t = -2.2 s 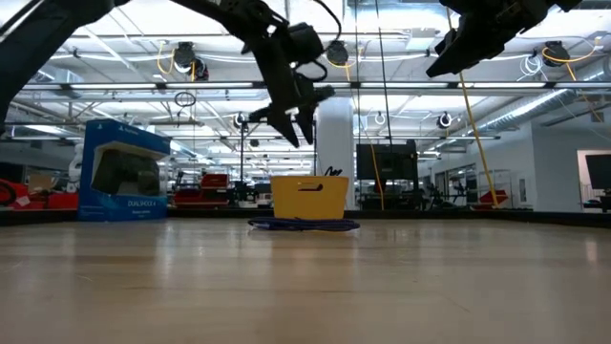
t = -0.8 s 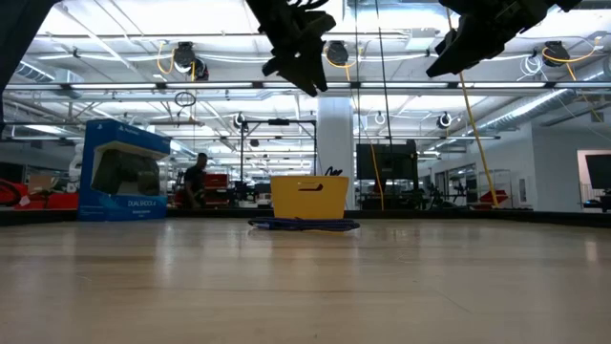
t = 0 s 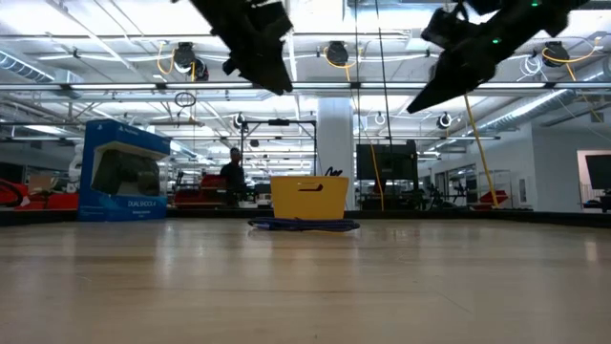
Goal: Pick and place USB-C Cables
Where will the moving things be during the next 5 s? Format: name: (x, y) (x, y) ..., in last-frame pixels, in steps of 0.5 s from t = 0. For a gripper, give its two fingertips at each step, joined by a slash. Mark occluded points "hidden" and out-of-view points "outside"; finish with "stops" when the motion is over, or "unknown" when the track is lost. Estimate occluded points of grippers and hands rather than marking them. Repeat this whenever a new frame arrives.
yellow plastic bin: (309, 199) (309, 199) (309, 199) (309, 199) (308, 199) (300, 199) (294, 199) stops
coiled black cable: (323, 184) (323, 184) (323, 184) (323, 184) (322, 185) (318, 181) (314, 172) (309, 173) (309, 181) (309, 189) (309, 189)
robot's left gripper: (284, 92)/(292, 89) (251, 69)/(256, 64) (241, 71)/(246, 66) (242, 70)/(247, 65) (243, 68)/(248, 63) (243, 67)/(248, 62) (244, 66)/(249, 60) (244, 65)/(249, 59) (245, 63)/(250, 57) (246, 61)/(251, 54) (247, 59)/(252, 52)
robot's right gripper: (415, 103)/(415, 103) (358, 103)/(358, 103) (342, 134)/(340, 133) (342, 165)/(334, 160) (340, 172)/(336, 168) (325, 154)/(325, 154) (324, 147)/(324, 147) (319, 143)/(319, 143) (318, 157)/(319, 157) (318, 167)/(324, 167) (323, 153)/(329, 153)

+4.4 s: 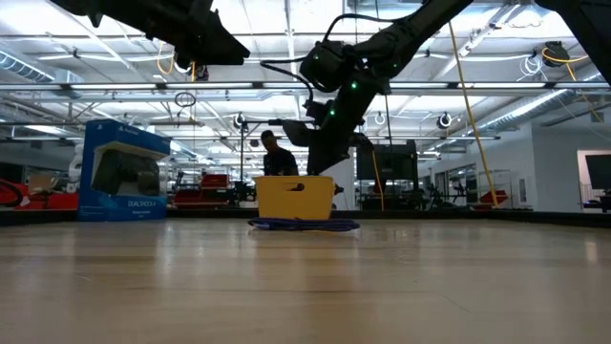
robot's left gripper: (246, 61)/(251, 55) (247, 59)/(252, 53) (248, 56)/(253, 49) (249, 55)/(253, 48) (249, 55)/(253, 48) (249, 55)/(253, 48) (250, 52)/(254, 43) (250, 44)/(254, 35) (249, 7)/outside outside outside
robot's right gripper: (319, 167)/(324, 167) (319, 150)/(326, 151) (328, 163)/(330, 163) (318, 170)/(318, 170) (324, 131)/(324, 131) (378, 63)/(378, 63) (448, 27)/(448, 27) (454, 24)/(454, 24) (445, 61)/(445, 61) (443, 58)/(443, 58) (439, 71)/(439, 71)

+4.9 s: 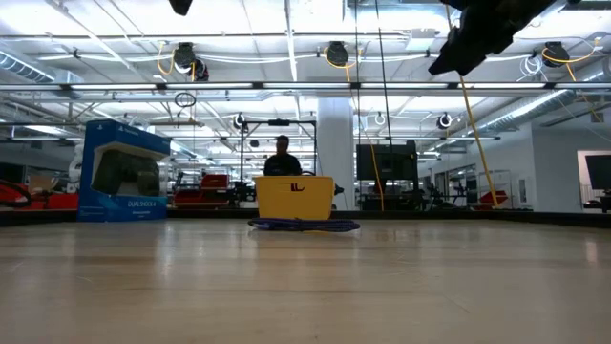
coiled blue cable: (304, 225) (304, 225) (304, 225) (304, 225) (304, 225) (304, 225) (304, 225) (304, 225) (304, 225) (301, 225) (294, 194)
robot's left gripper: outside (268, 16)/(264, 3) (252, 31)/(247, 19) (229, 46)/(222, 35) (242, 51)/(235, 42) (271, 147)/(263, 146) (301, 200)/(294, 202) (308, 215)/(302, 217) (300, 231)/(292, 234) (295, 234)/(294, 235) (284, 211)/(283, 211)
robot's right gripper: (438, 65)/(438, 65) (443, 78)/(443, 78) (445, 80)/(445, 80) (445, 80)/(445, 80) (445, 80)/(445, 80) (445, 81)/(445, 81) (450, 85)/(450, 85) stops

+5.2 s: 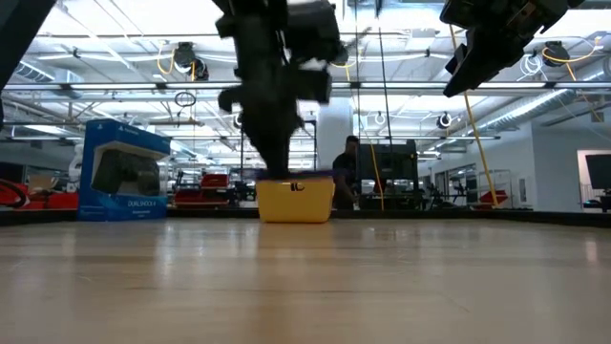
coiled blue cable: (289, 174) (289, 107) (294, 78) (290, 114) (286, 153) (288, 179) (290, 193) (290, 195) hidden hidden hidden
robot's left gripper: (283, 178)/(282, 178) (286, 88)/(286, 87) (304, 71)/(306, 70) (288, 119)/(290, 119) (287, 153)/(290, 153) (288, 180)/(290, 180) (283, 193)/(286, 193) (282, 194)/(287, 193) (279, 183)/(288, 183) (276, 107)/(283, 104) (245, 50)/(246, 46)

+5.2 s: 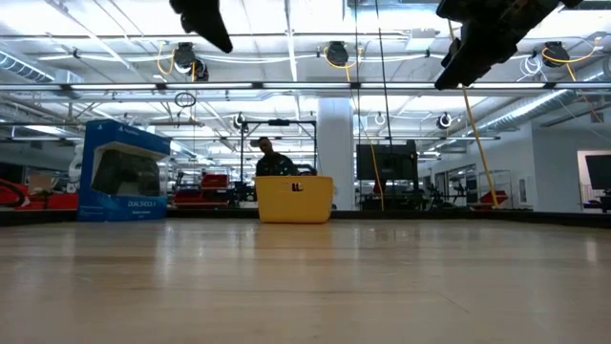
robot's left gripper: (232, 53)/(232, 51) (216, 48)/(216, 48) (194, 23)/(193, 23) (187, 61)/(186, 61) (179, 89)/(179, 89) (173, 97)/(173, 97) (168, 109)/(168, 109) (168, 110)/(168, 110) (171, 99)/(170, 99) (164, 77)/(164, 76) (151, 64)/(150, 64)
robot's right gripper: (445, 81)/(445, 81) (426, 52)/(426, 52) (425, 50)/(425, 50) (445, 53)/(445, 53) (453, 67)/(453, 67) (460, 91)/(460, 91) (465, 98)/(465, 98) (472, 88)/(472, 88) (481, 85)/(481, 85) (486, 87)/(486, 87) (486, 87)/(486, 87)

